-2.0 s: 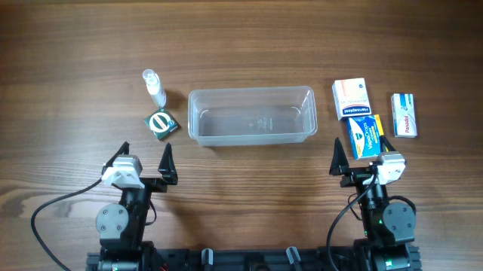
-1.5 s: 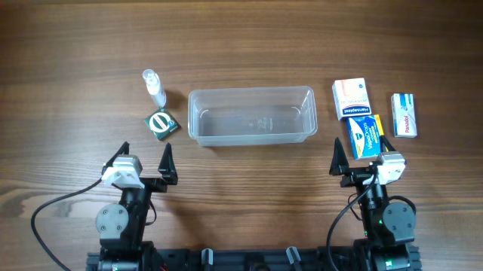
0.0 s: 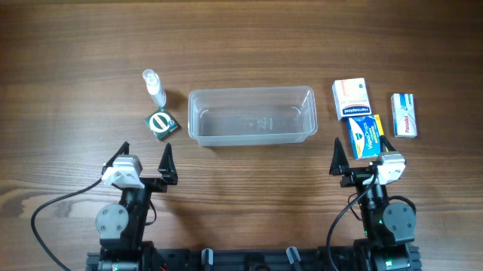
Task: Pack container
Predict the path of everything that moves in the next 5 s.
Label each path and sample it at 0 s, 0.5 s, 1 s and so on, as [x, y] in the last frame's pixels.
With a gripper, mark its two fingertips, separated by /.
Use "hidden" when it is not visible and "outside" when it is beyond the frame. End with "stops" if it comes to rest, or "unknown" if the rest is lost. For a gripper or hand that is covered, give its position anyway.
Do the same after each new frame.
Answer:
robot's left gripper: [128, 143]/[167, 144] [128, 143]/[167, 144] [128, 143]/[167, 144] [129, 139]/[169, 142] [112, 122]/[159, 126] [106, 56]/[152, 54] [124, 67]/[164, 64] [135, 78]/[171, 75] [141, 86]/[173, 84] [143, 86]/[167, 85] [144, 86]/[166, 84]

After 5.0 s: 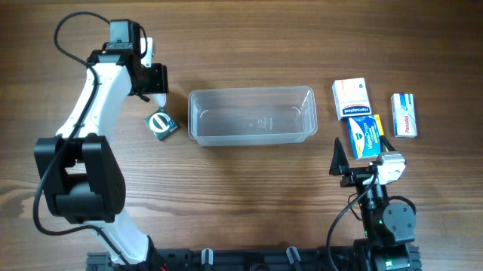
small white bottle: [155, 89] [156, 90] [155, 82] [154, 75] [164, 76] [190, 88] [211, 98] hidden hidden hidden hidden
robot's left gripper: [144, 86]/[166, 84] [148, 89]/[166, 88] [153, 88]/[161, 87] [148, 80]/[157, 79] [170, 66]/[180, 67] [205, 88]/[215, 89] [206, 94]/[215, 95] [206, 92]/[214, 98] [202, 94]/[209, 101] [201, 99]/[208, 106] [203, 100]/[208, 107]

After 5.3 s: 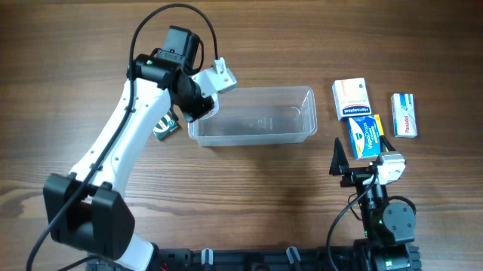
small white bottle: [206, 105] [208, 108] [210, 107] [211, 105] [205, 109] [204, 111] [206, 112] [205, 116] [203, 118] stops
robot's left gripper: [204, 99]/[209, 107] [207, 104]/[210, 112] [210, 101]/[212, 110] [211, 98]/[214, 106] [206, 101]/[214, 104] [197, 105]/[206, 105] [203, 101]/[212, 101] [202, 111]/[210, 111] [199, 111]/[208, 111] [197, 113]/[206, 113] [197, 115]/[206, 115]

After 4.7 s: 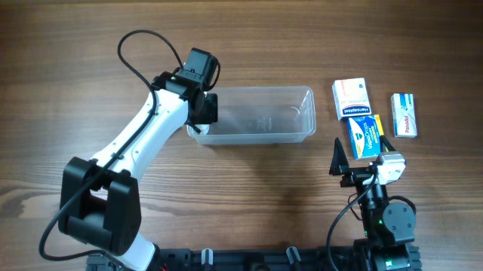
robot's left gripper: [197, 115]/[206, 115] [196, 115]/[208, 115] [195, 115]/[211, 115] [193, 109]/[209, 109] [159, 90]/[180, 87] [118, 106]/[153, 92] [131, 117]/[165, 103] [144, 124]/[174, 107] [144, 132]/[174, 115] [150, 131]/[174, 116] [151, 133]/[173, 120]

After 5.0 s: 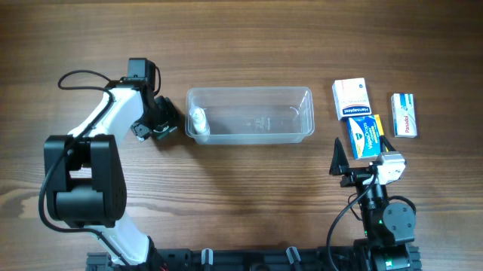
small green box with white circle: [162, 124] [160, 125] [157, 122] hidden [194, 89] [226, 102] hidden hidden hidden hidden hidden
robot's left gripper: [151, 133]/[173, 120] [154, 134]/[171, 123] [150, 129]/[167, 119] [138, 89]/[158, 79] [193, 96]/[216, 92] [219, 110]/[242, 109] [219, 117]/[240, 117] [217, 123]/[238, 122] [214, 124]/[235, 123] [212, 123]/[233, 122] [210, 124]/[233, 122]

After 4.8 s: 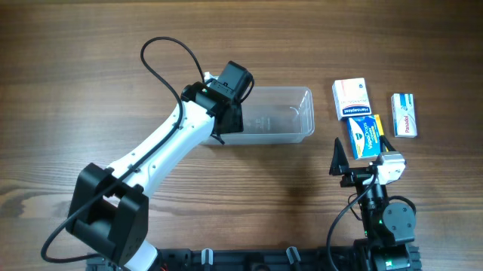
robot's left gripper: [211, 123]/[233, 122] [209, 124]/[234, 122] [213, 122]/[231, 121] [229, 114]/[230, 114] [195, 77]/[202, 76] [87, 83]/[124, 61] [80, 85]/[117, 61] stops

